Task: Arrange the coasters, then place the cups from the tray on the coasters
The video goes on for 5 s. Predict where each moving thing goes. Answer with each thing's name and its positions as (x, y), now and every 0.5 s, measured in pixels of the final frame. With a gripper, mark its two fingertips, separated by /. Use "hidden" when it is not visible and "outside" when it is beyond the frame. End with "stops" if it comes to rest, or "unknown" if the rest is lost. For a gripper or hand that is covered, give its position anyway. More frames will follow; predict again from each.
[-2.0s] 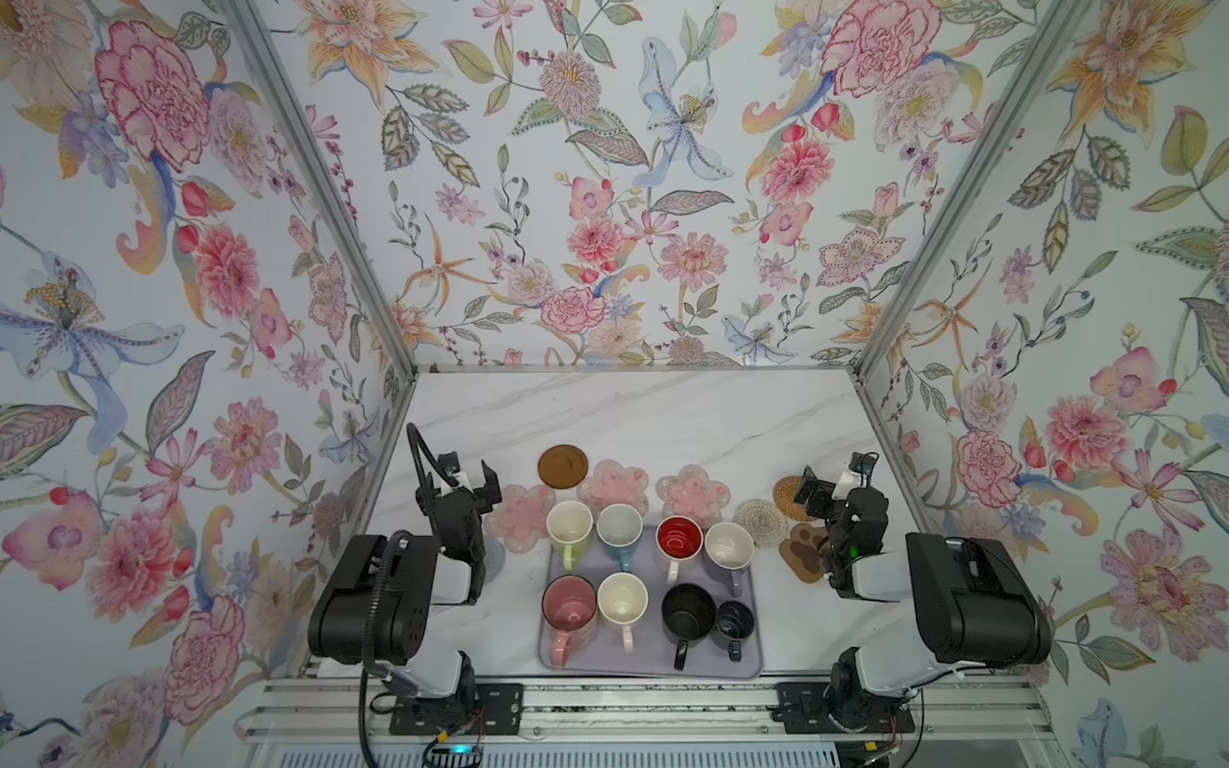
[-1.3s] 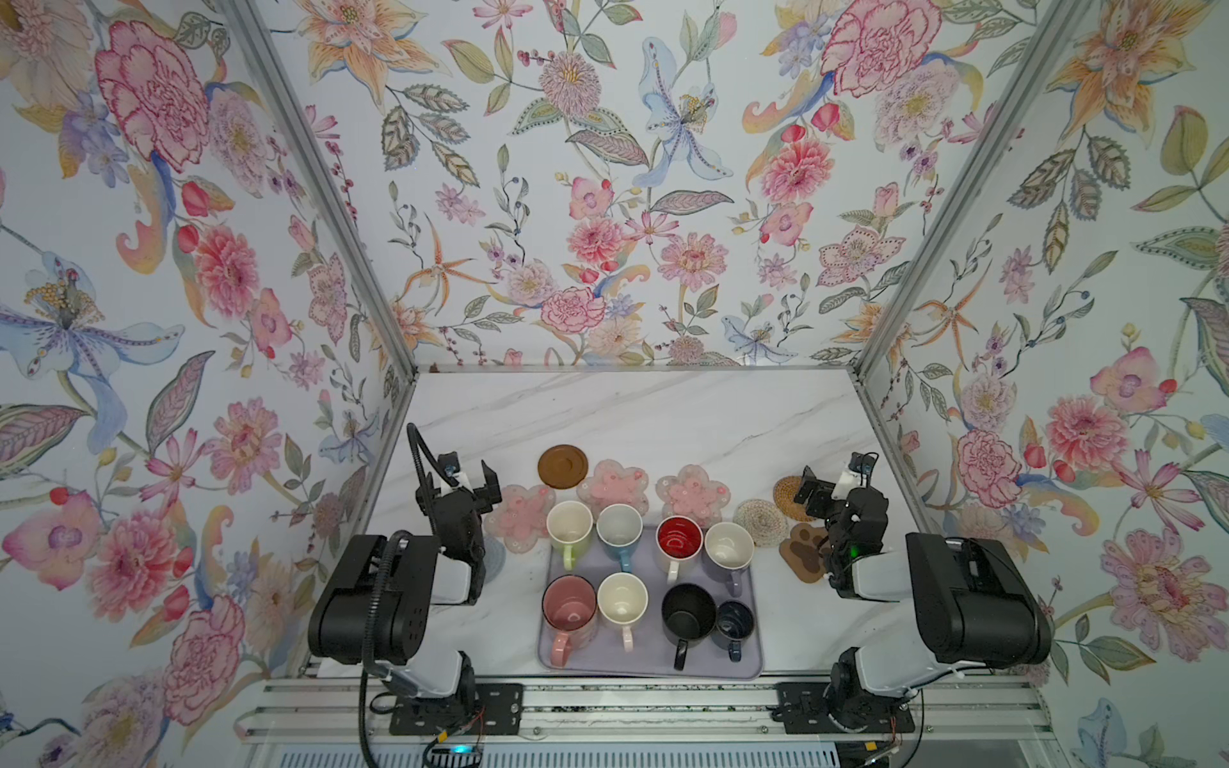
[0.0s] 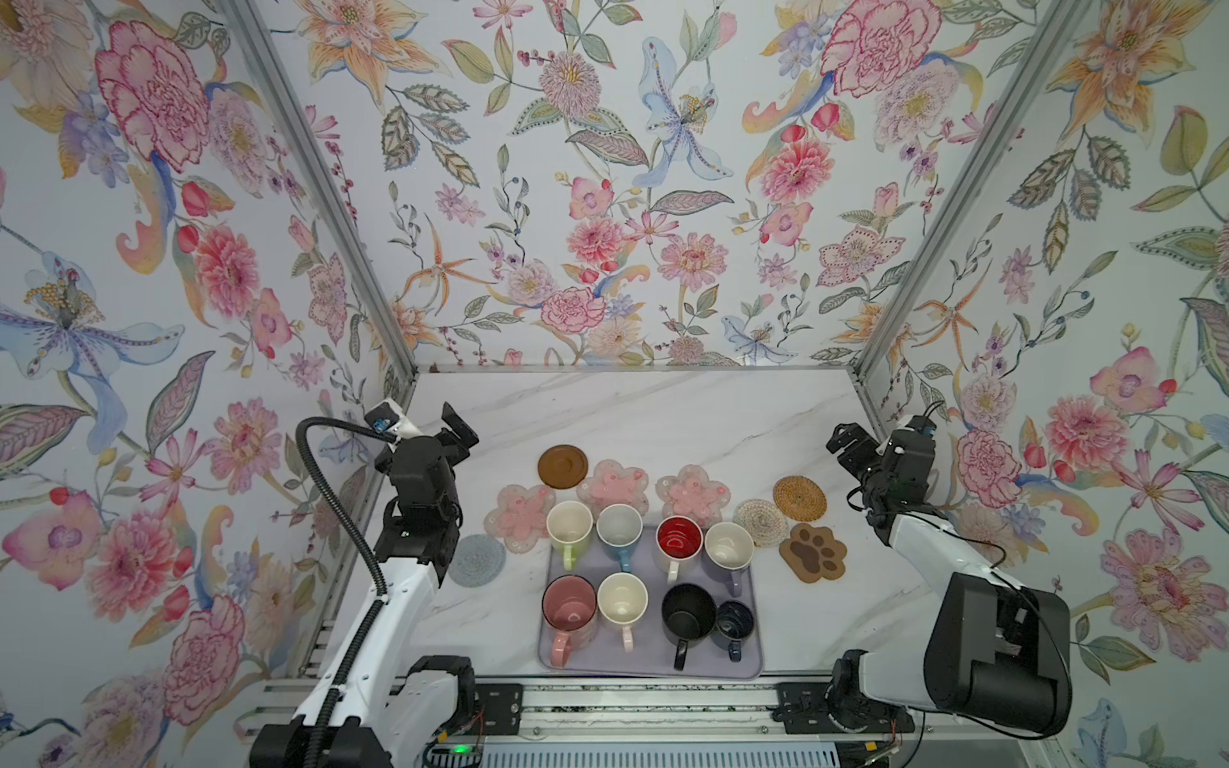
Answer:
tan woven round coaster: (799, 497) (799, 497) (796, 495) (785, 478) (766, 451) (766, 449) (777, 460) stops
left gripper: (394, 411)/(446, 403) (423, 447)/(470, 440) (419, 449)/(468, 441) (414, 451)/(463, 444) (413, 453)/(461, 445) (425, 453)/(473, 447) (442, 432)/(489, 426) (481, 394)/(524, 390) (494, 401)/(536, 397) stops
right gripper: (828, 445)/(847, 424) (772, 474)/(789, 451) (756, 469)/(772, 445) (738, 456)/(753, 431) (719, 433)/(733, 409) (720, 436)/(733, 409) (733, 445)/(748, 418) (768, 458)/(787, 429) (780, 532)/(803, 503) (764, 553)/(787, 524) (758, 549)/(781, 521)

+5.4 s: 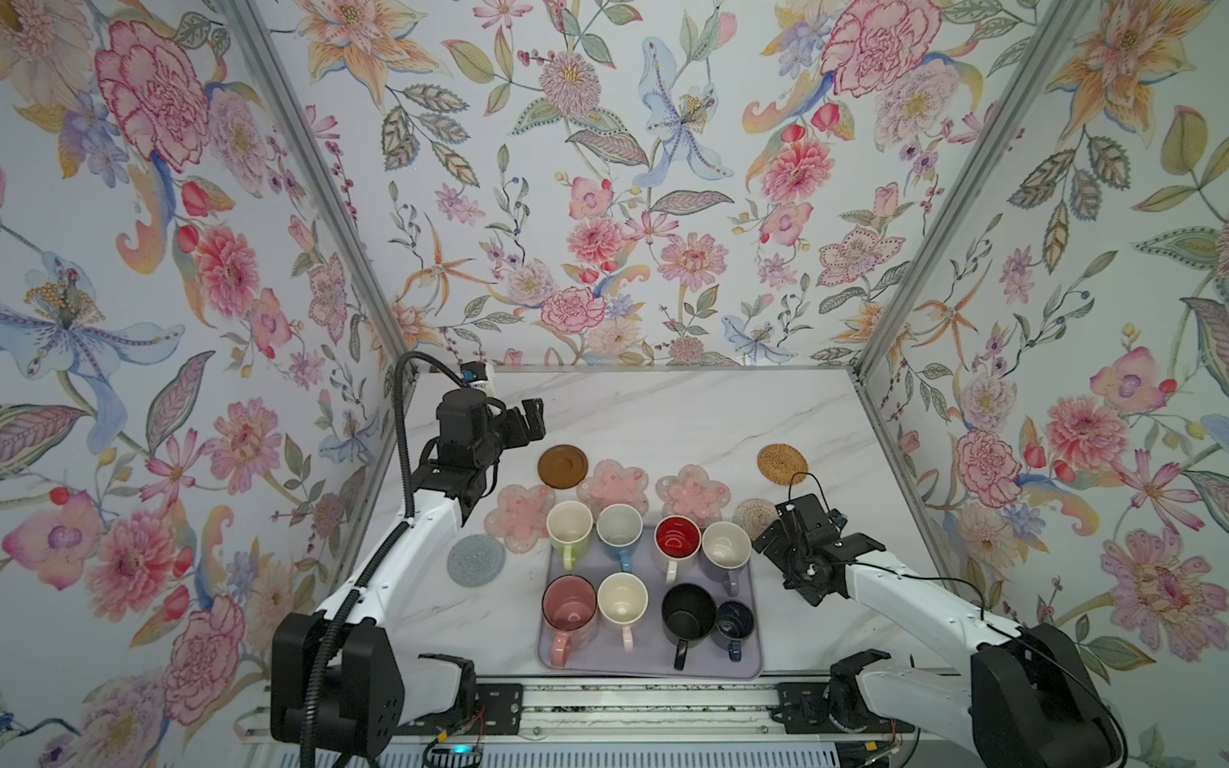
brown paw-shaped coaster: (810, 551) (816, 541) (820, 532) (822, 530) (822, 529) (824, 525) (830, 513) (836, 495) (839, 478) stops
right gripper: (753, 545)/(776, 518) (766, 532)/(789, 507) (780, 518)/(803, 493) (785, 520)/(804, 493) (781, 524)/(798, 496) (785, 519)/(801, 492) (795, 502)/(810, 475) (803, 483)/(817, 456) (805, 466)/(817, 441) (805, 438)/(818, 410) (764, 449)/(772, 419)

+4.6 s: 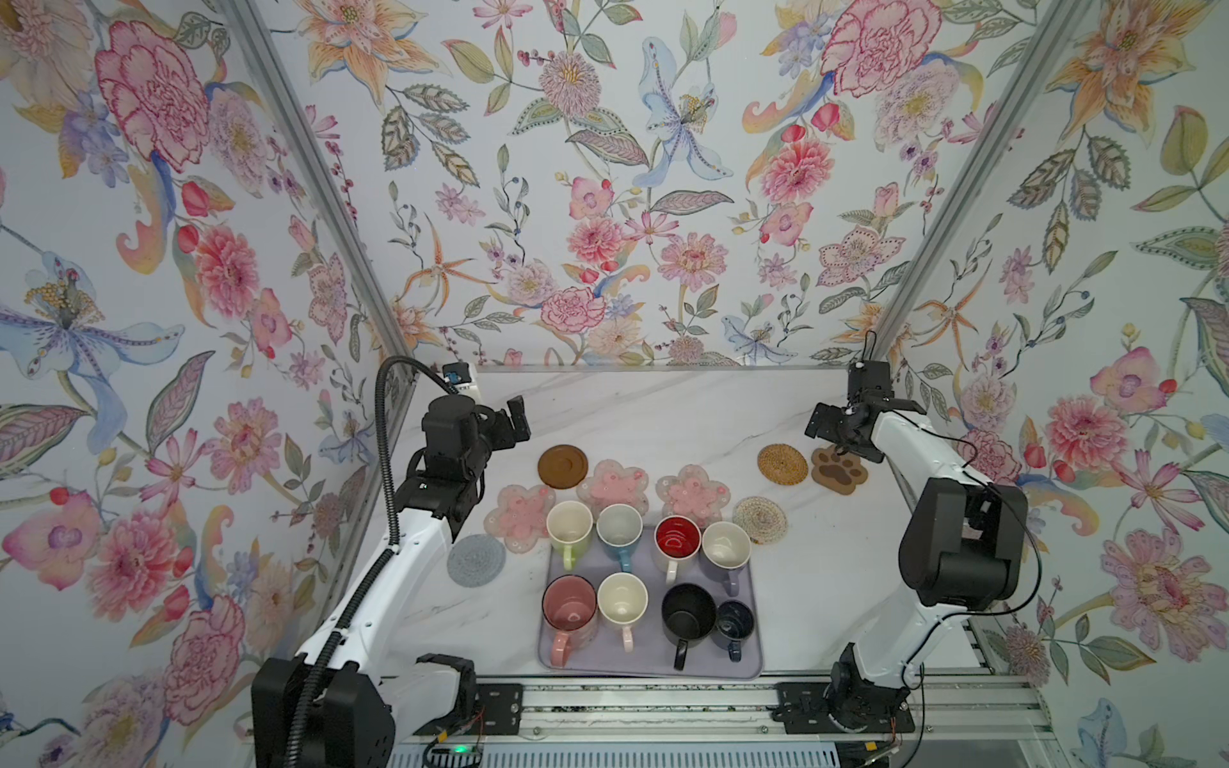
cream woven round coaster: (759, 518) (759, 518) (759, 518) (759, 518) (759, 518) (759, 518) (755, 515) (752, 499) (756, 474) stops
left gripper: (482, 401)/(520, 396) (482, 401)/(520, 396) (489, 402)/(527, 398) (522, 404)/(560, 403) (555, 407)/(593, 407) (609, 424)/(645, 426) (608, 434)/(645, 438) (603, 438)/(639, 442) stops
right gripper: (805, 432)/(818, 403) (760, 451)/(768, 421) (745, 459)/(753, 430) (752, 460)/(762, 430) (759, 461)/(772, 430) (743, 499)/(761, 472) (730, 495)/(747, 467) (723, 482)/(739, 453) (724, 458)/(738, 429) (727, 449)/(740, 421) (717, 464)/(735, 437)

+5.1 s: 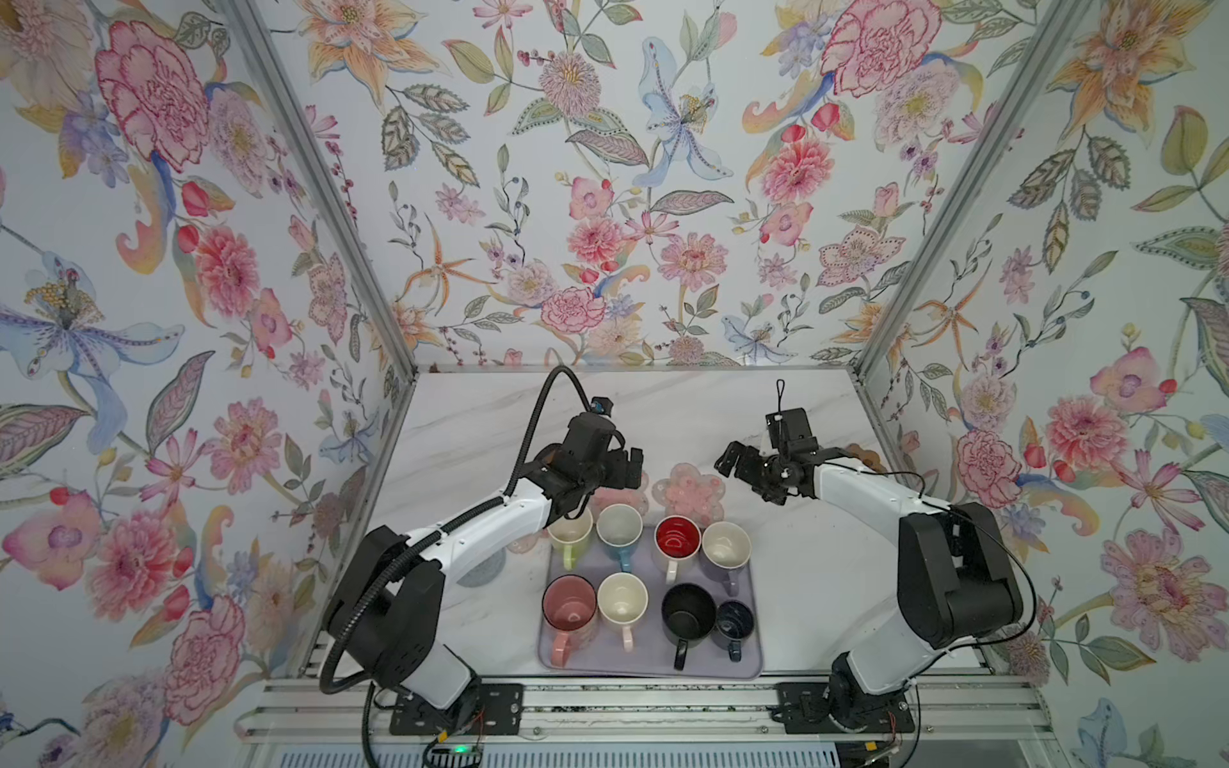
left gripper: (605, 445)/(641, 449) (632, 453)/(660, 460) (651, 450)/(669, 465) (658, 451)/(672, 470) (663, 451)/(677, 470) (672, 450)/(686, 471) (678, 447)/(692, 467) (662, 422)/(678, 439) (632, 387)/(652, 400) (597, 359)/(620, 365) (553, 386)/(582, 382)
right gripper: (714, 468)/(734, 442) (710, 484)/(730, 458) (701, 476)/(722, 452) (691, 464)/(714, 441) (691, 465)/(713, 442) (693, 470)/(716, 447) (693, 466)/(716, 443) (696, 461)/(716, 436) (701, 458)/(716, 430) (688, 480)/(688, 447) (680, 484)/(672, 453)

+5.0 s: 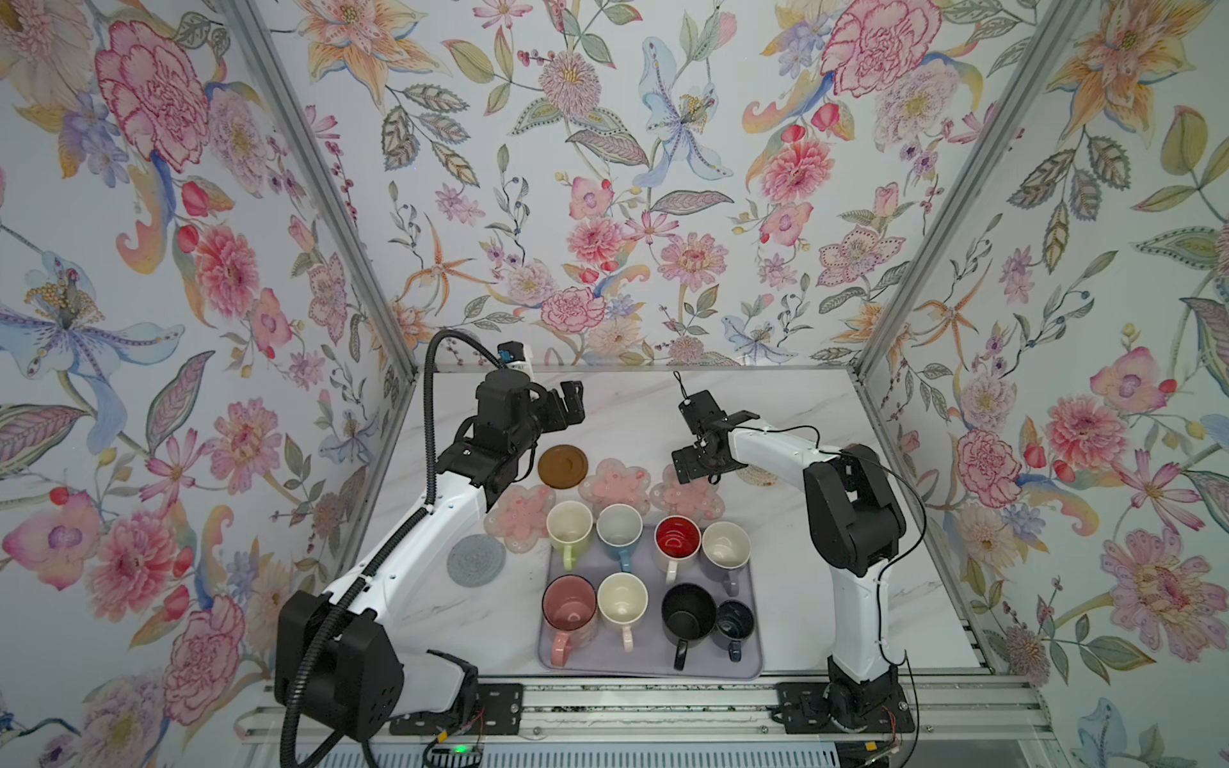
pink flower-shaped coaster: (688, 492) (688, 492) (688, 483) (691, 468) (698, 459) stops
left gripper: (553, 386)/(582, 382) (536, 394)/(570, 390) (532, 396)/(566, 392) (530, 396)/(566, 392) (528, 397)/(565, 394) (527, 399)/(563, 395) (515, 410)/(552, 405) (495, 427)/(533, 421) (476, 444)/(514, 437) stops
right gripper: (680, 484)/(672, 453) (680, 478)/(670, 449) (683, 467)/(674, 439) (692, 454)/(685, 425) (705, 449)/(699, 422) (704, 431)/(702, 402) (687, 433)/(684, 403) (665, 453)/(657, 425) (642, 474)/(630, 447) stops

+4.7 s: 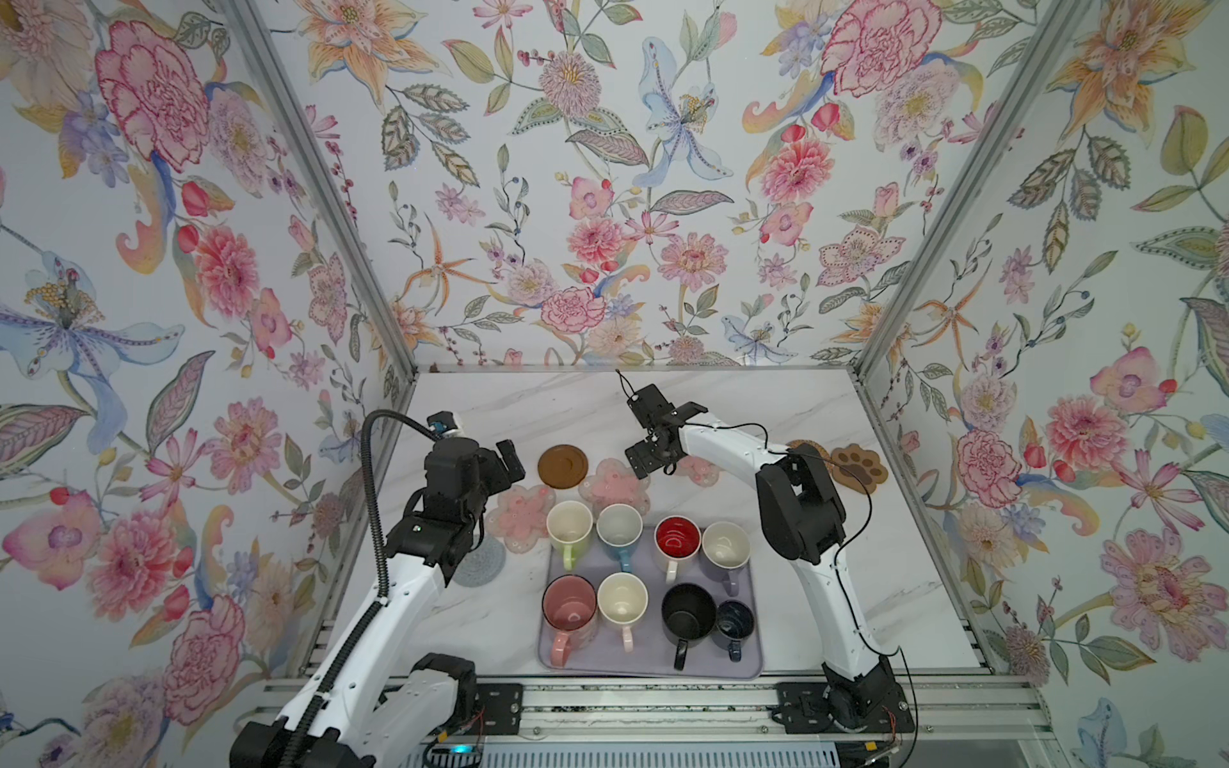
pink flower-shaped coaster: (614, 488) (614, 486) (622, 476) (627, 464) (631, 455) stops
left gripper: (470, 447)/(509, 440) (468, 447)/(507, 440) (468, 447)/(507, 440) (467, 447)/(506, 440) (466, 448)/(504, 440) (466, 449)/(505, 442) (478, 450)/(513, 443) (501, 453)/(527, 446) (523, 450)/(543, 444) (539, 441)/(557, 438) (546, 438)/(565, 435)
right gripper: (638, 478)/(624, 451) (636, 474)/(622, 447) (636, 463)/(624, 436) (643, 452)/(635, 424) (649, 445)/(644, 416) (662, 424)/(659, 392) (687, 405)/(688, 370) (715, 429)/(719, 397) (736, 448)/(744, 417) (746, 455)/(757, 422) (751, 456)/(763, 423)

